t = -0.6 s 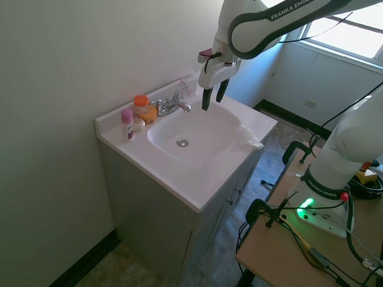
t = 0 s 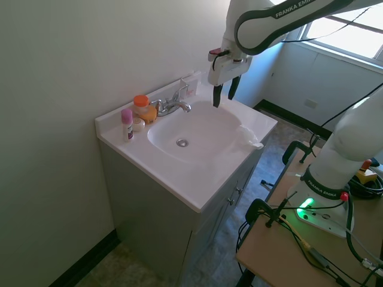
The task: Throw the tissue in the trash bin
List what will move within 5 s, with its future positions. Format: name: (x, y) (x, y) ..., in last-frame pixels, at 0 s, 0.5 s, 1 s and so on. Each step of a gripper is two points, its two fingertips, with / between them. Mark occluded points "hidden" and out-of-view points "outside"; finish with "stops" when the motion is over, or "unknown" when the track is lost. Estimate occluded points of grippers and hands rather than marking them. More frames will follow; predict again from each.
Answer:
crumpled white tissue: (250, 137) (250, 137) (250, 137) (250, 137) (249, 137) (247, 135) (244, 122) (243, 85) (244, 84) (240, 93) (238, 96)
gripper: (232, 97)/(220, 104) (250, 111)/(238, 119) (251, 123)/(240, 132) (248, 128)/(238, 137) (246, 128)/(238, 135) (243, 129)/(240, 132) (239, 115)/(239, 115) (243, 77)/(243, 77) (250, 76)/(250, 76) (242, 88)/(242, 88) (241, 91)/(240, 91)

